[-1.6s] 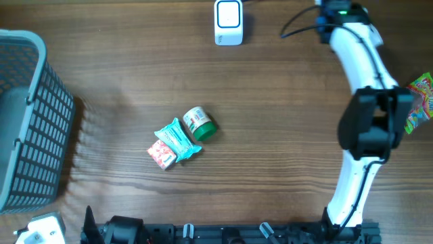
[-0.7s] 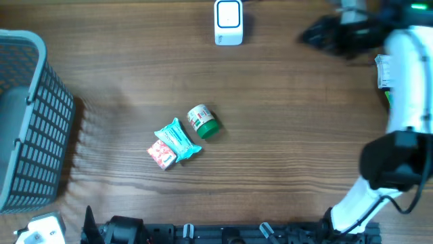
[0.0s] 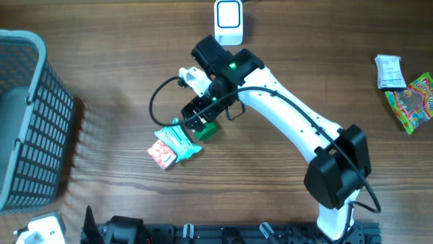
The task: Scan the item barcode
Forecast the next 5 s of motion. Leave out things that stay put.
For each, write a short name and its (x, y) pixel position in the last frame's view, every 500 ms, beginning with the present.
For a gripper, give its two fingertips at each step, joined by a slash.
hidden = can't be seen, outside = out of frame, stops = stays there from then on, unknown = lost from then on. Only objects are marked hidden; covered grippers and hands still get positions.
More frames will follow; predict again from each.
jar with green lid: (201, 124) (200, 124) (199, 124) (206, 118) (222, 108) (231, 104) (224, 106) (219, 106) hidden hidden (225, 108)
robot's right gripper: (187, 126)/(209, 106) (191, 126)/(212, 114) (194, 134)/(211, 128) (200, 133)/(214, 127) (216, 121)/(233, 106) (213, 105)/(246, 101) (218, 93)/(247, 77) (225, 106)/(232, 73) (216, 118)/(211, 86) (228, 121)/(215, 91) (233, 119)/(224, 91)

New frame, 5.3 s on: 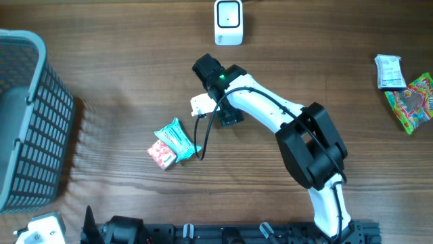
jar with green lid: hidden (190, 107) (190, 112) (191, 117) (191, 117) (182, 117) (183, 118) (183, 120) (184, 120) (186, 121) (182, 118)
robot's right gripper: (231, 117)/(222, 90) (188, 118)/(194, 94) (178, 110)/(198, 105) (179, 118)/(199, 118) (181, 110)/(198, 110) (195, 102)/(216, 89) (172, 121)/(186, 93) (170, 122)/(185, 98) (161, 105)/(172, 87) (170, 119)/(186, 99) (171, 120)/(184, 105)

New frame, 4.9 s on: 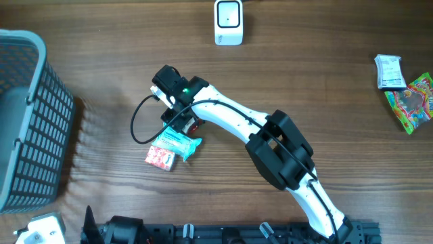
jar with green lid: (184, 121) (173, 108) (160, 89) (146, 70) (145, 69) (147, 72) (149, 75) (148, 72) (148, 74) hidden hidden
robot's right gripper: (172, 123)/(186, 106) (160, 108)/(172, 91) (124, 67)/(136, 49) (132, 71)/(143, 56) (126, 68)/(145, 45) (135, 54)/(162, 32) (131, 46)/(161, 31) (131, 74)/(156, 58) (139, 80)/(156, 67) (179, 87)/(196, 76) (205, 105)/(236, 95)

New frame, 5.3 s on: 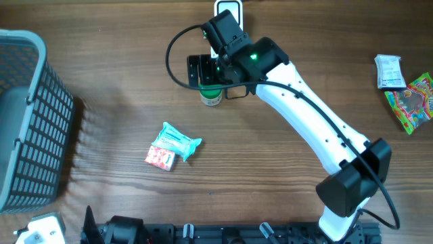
jar with green lid: (210, 92) (210, 92) (217, 95) (230, 101) (232, 100) (233, 101) (233, 103) (223, 106) hidden hidden (244, 16)
robot's right gripper: (190, 73)/(224, 71) (200, 79)/(229, 93) (204, 90)/(227, 99) (216, 106)/(247, 104) (217, 97)/(243, 81) (222, 113)/(245, 99) (228, 115)/(246, 108) (205, 101)/(226, 103) outside outside (227, 11)/(248, 10)

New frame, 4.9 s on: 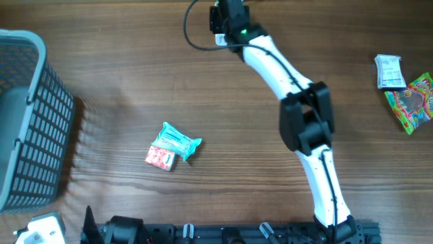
jar with green lid: (225, 9) (367, 60) (380, 110) stops
teal wipes packet: (177, 142) (177, 142) (177, 142) (177, 142) (177, 142) (182, 143) (187, 144) (201, 120) (204, 107) (212, 67) (217, 13)
robot's right gripper: (218, 11)/(238, 10) (356, 59)/(377, 70) (367, 105)/(392, 126) (283, 61)/(313, 62) (182, 150)/(196, 123) (170, 148)/(182, 124) (185, 148)/(191, 142) (197, 119)/(202, 123) (200, 106)/(205, 112) (205, 60)/(210, 62) outside

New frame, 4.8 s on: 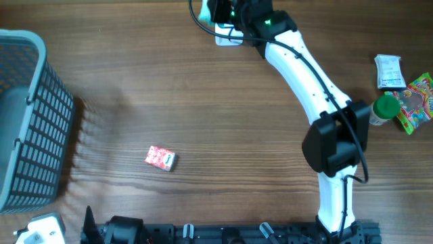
teal wipes packet: (210, 12) (227, 15) (279, 25) (353, 46) (368, 61) stops
red and white tissue pack: (160, 158) (160, 158) (160, 158) (160, 158) (160, 158) (160, 158) (165, 159) (181, 145) (198, 119) (213, 95) hidden
robot's right gripper: outside/(215, 0) outside/(241, 2) (275, 12)/(281, 14) (361, 52)/(367, 55) (301, 36)/(332, 46) (165, 132)/(182, 118) (150, 161)/(156, 155) (178, 139)/(179, 139) (197, 110)/(197, 110) (215, 96)/(215, 96) (212, 1)/outside

